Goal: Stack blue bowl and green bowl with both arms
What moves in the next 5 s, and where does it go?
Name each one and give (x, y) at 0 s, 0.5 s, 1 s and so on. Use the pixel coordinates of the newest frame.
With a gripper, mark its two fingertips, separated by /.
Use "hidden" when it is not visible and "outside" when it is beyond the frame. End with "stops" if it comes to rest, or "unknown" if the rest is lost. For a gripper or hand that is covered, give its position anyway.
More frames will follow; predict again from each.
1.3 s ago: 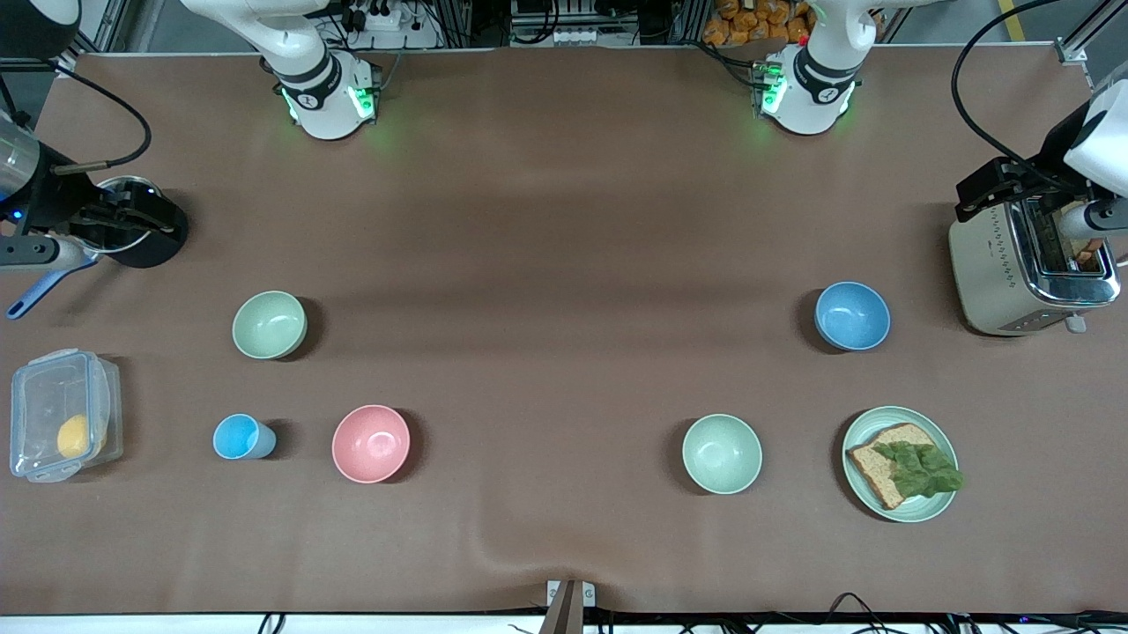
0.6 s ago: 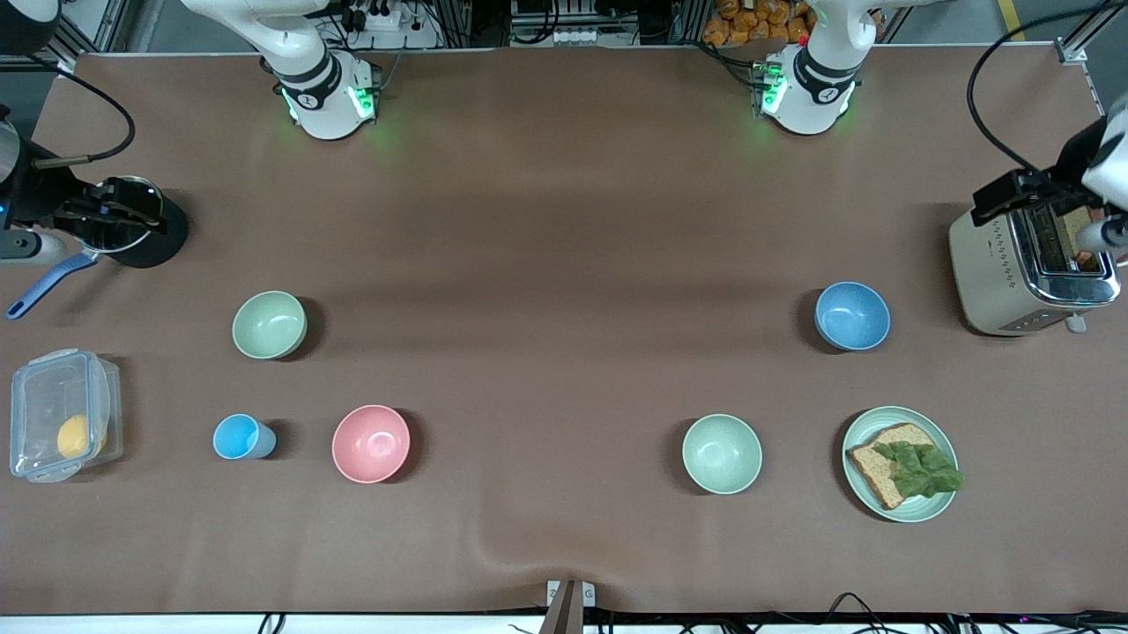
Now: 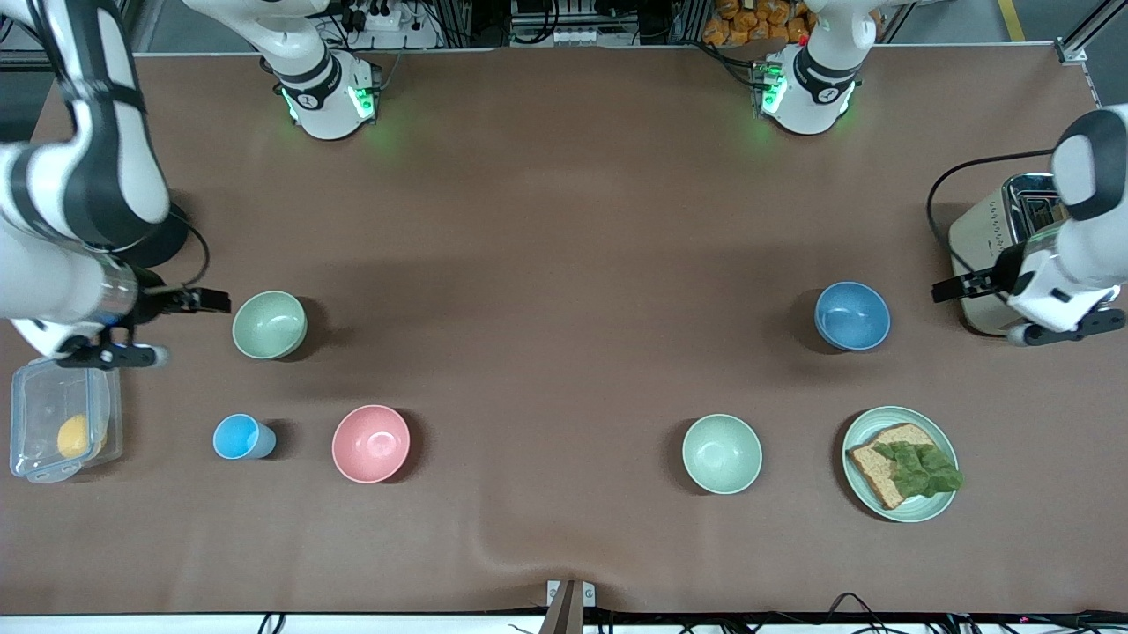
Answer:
green bowl: (270, 326) (273, 327) (276, 328) (279, 329) (283, 328) (331, 324) (403, 322) (473, 322) (544, 322) (554, 325) (553, 328)
blue bowl: (851, 317) (851, 317) (851, 317) (851, 317) (851, 317) (852, 320) (847, 317) (839, 308) (830, 299) (794, 294) (743, 291)
robot's left gripper: (938, 297)/(994, 284) (893, 307)/(935, 298) (879, 316)/(907, 310) (878, 316)/(901, 311) (879, 315)/(894, 312) (885, 315)/(887, 315) (893, 319)/(895, 319) (902, 308)/(904, 308) (874, 293)/(876, 293) (840, 289)/(842, 288) (780, 281)/(782, 280)
robot's right gripper: (170, 307)/(226, 306) (196, 340)/(243, 335) (225, 344)/(264, 339) (250, 335)/(256, 334) (251, 335)/(254, 334) (297, 335)/(299, 334) (409, 323)/(411, 323) (490, 322)/(492, 322) (525, 320)/(527, 320) (512, 316)/(538, 319) (433, 327)/(477, 339)

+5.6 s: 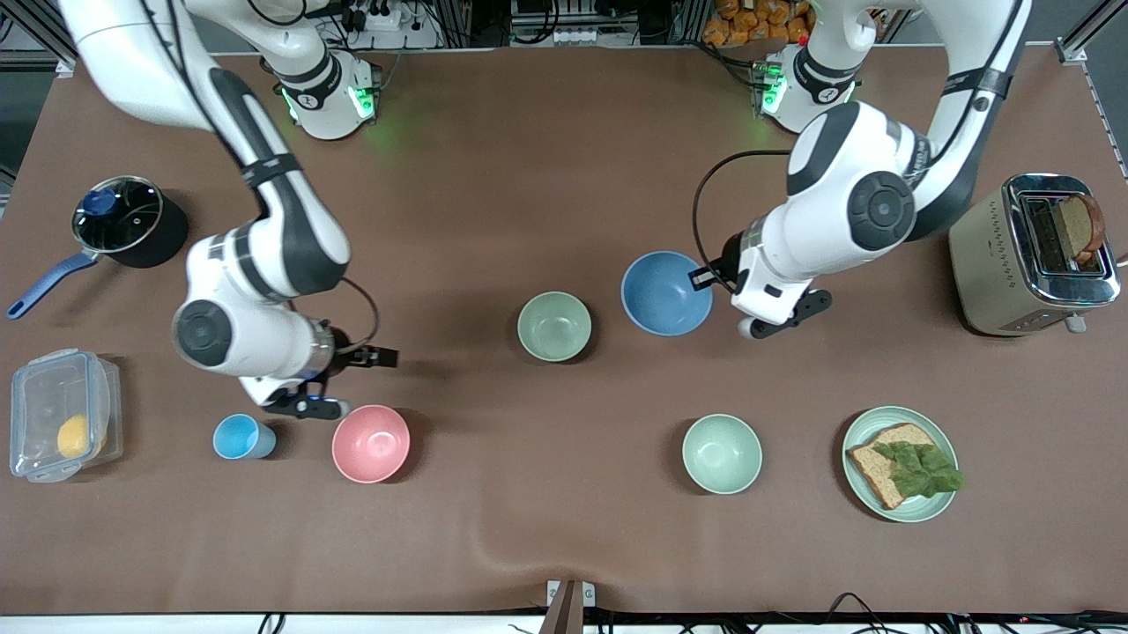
blue bowl: (666, 294) (662, 294) (658, 294) (648, 294) (626, 296) (595, 300) (577, 305) (563, 317) (555, 322) stops
robot's left gripper: (701, 279)/(703, 278) (693, 279)/(695, 278) (692, 279)/(694, 278) (689, 279)/(691, 278) (659, 279)/(661, 278) (625, 286)/(627, 285) (606, 289)/(608, 288) (592, 302)/(594, 301) (585, 306)/(587, 305) stops
robot's right gripper: (347, 356)/(394, 360) (396, 357)/(442, 352) (443, 364)/(479, 386) (489, 355)/(521, 384) (503, 347)/(532, 378) (506, 346)/(535, 377) (505, 348)/(534, 379) (505, 354)/(533, 385) stops

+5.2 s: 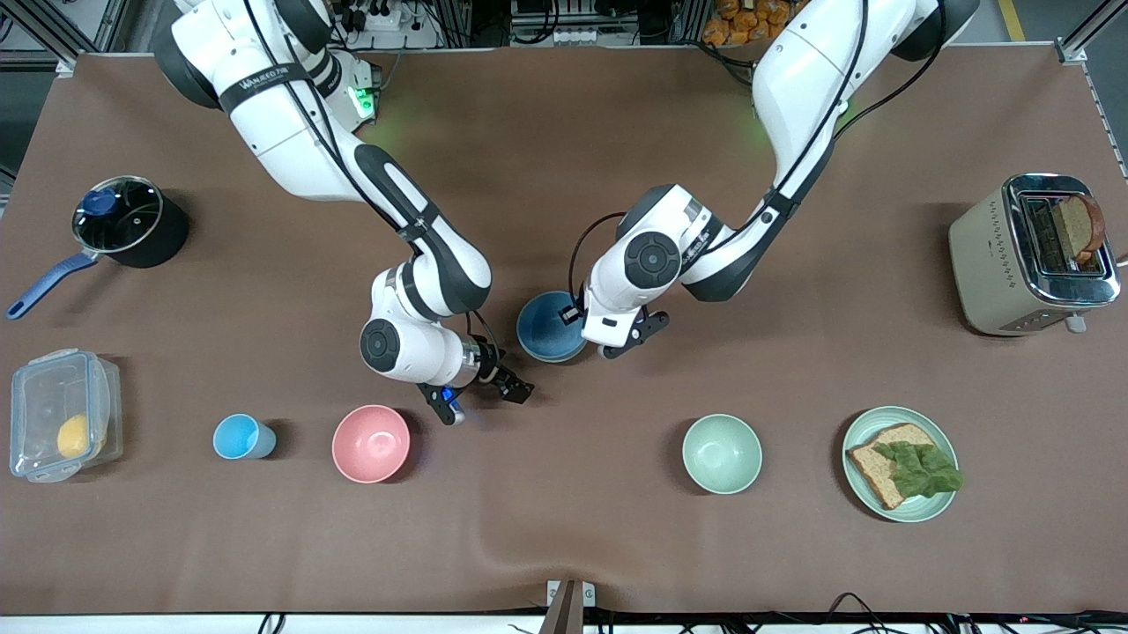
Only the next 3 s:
robot's left gripper: (576, 314)/(588, 307) (563, 330)/(603, 305) (673, 331)/(719, 298) (832, 311)/(892, 281) (938, 293)/(1008, 277) (1013, 244)/(1091, 235) (982, 228)/(1054, 221)
robot's right gripper: (504, 356)/(531, 388) (504, 356)/(531, 387) (493, 365)/(519, 398) (451, 369)/(480, 401) (383, 344)/(426, 367) (278, 309)/(334, 319) (136, 272)/(205, 274)

